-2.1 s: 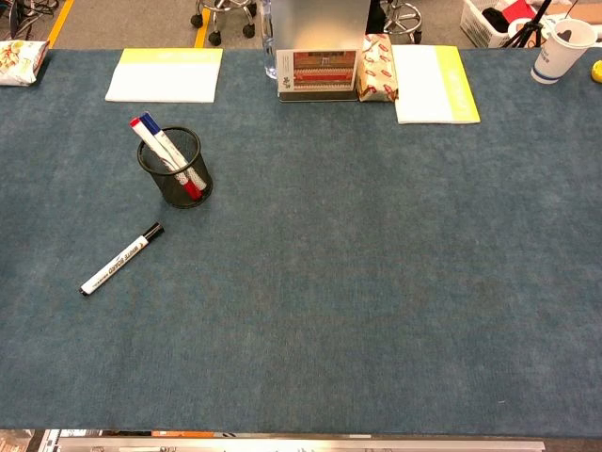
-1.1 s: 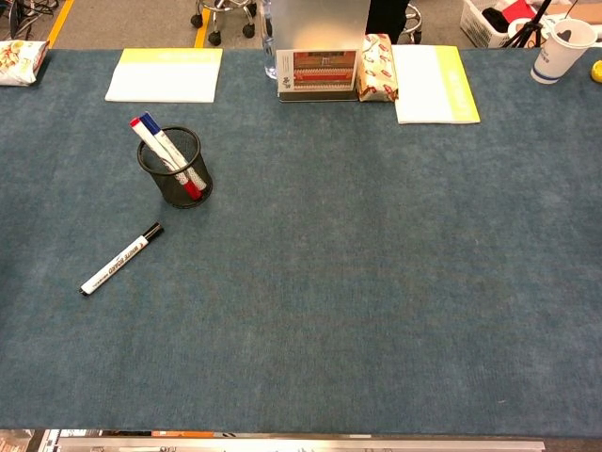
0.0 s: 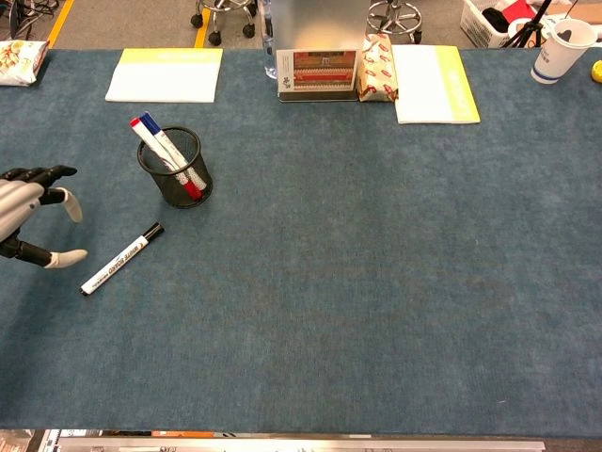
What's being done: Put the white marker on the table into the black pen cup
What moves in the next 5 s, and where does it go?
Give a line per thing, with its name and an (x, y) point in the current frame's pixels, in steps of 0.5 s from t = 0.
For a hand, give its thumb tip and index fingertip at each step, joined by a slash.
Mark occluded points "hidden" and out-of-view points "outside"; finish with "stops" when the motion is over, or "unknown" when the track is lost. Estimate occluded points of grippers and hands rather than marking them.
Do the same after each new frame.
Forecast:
five-fingered robot hand: (86, 253)/(78, 220) (112, 278)/(112, 241) (102, 284)/(109, 244) (106, 288)/(114, 249) (97, 291)/(107, 250) (87, 283)/(99, 243) (78, 269)/(96, 228) (95, 277)/(111, 235) (102, 287)/(118, 243) (91, 279)/(107, 235) (84, 265)/(100, 220)

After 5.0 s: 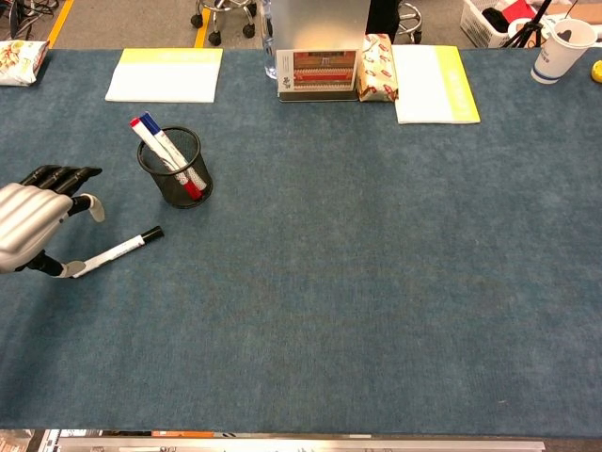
white marker with black cap: (114, 253) (114, 253) (114, 253) (112, 244) (110, 231) stops
five-fingered robot hand: (84, 265)/(100, 220) (90, 271)/(106, 227) (86, 277)/(101, 233) (85, 263)/(94, 222) (88, 243)/(92, 205) (103, 234)/(94, 204) (119, 238)/(106, 214) (122, 239)/(109, 218) (125, 231)/(107, 220) (123, 229)/(105, 223) (123, 232)/(107, 227)

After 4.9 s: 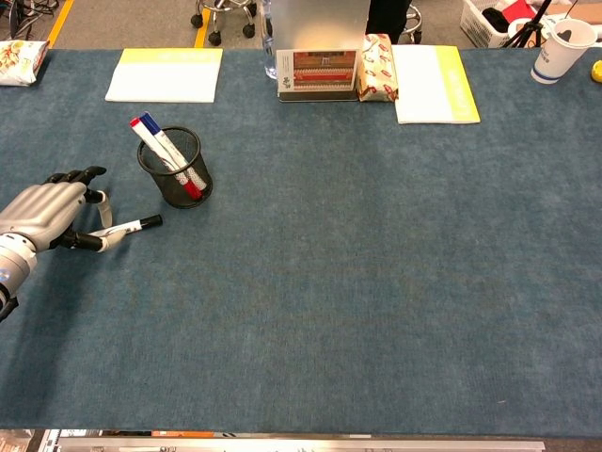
white marker with black cap: (113, 232) (112, 233) (112, 232) (111, 230) (97, 223) (69, 208) (60, 192) (74, 180) (67, 168) (89, 165) (111, 161)
five-fingered robot hand: (123, 232)/(107, 227) (120, 238)/(106, 228) (114, 241)/(102, 230) (113, 240)/(101, 231) (100, 233)/(87, 224) (72, 219)/(57, 207) (62, 203)/(48, 191) (74, 189)/(62, 178) (65, 177)/(55, 164) (84, 174)/(76, 160) (103, 168)/(100, 153)

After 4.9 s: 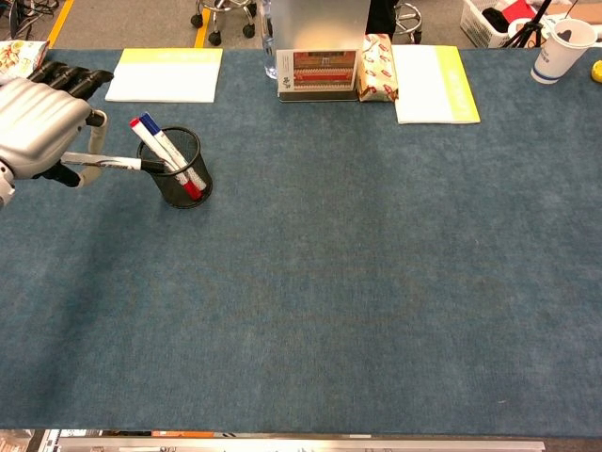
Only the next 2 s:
white marker with black cap: (105, 162) (128, 159) (166, 166) (188, 169) (188, 169)
white marker with red cap: (166, 158) (161, 169) (180, 160) (192, 153) (192, 153)
white marker with blue cap: (173, 152) (166, 162) (170, 158) stops
five-fingered robot hand: (99, 169)/(94, 155) (116, 163)/(115, 147) (129, 164)/(157, 111) (115, 160)/(152, 88) (83, 152)/(108, 86)

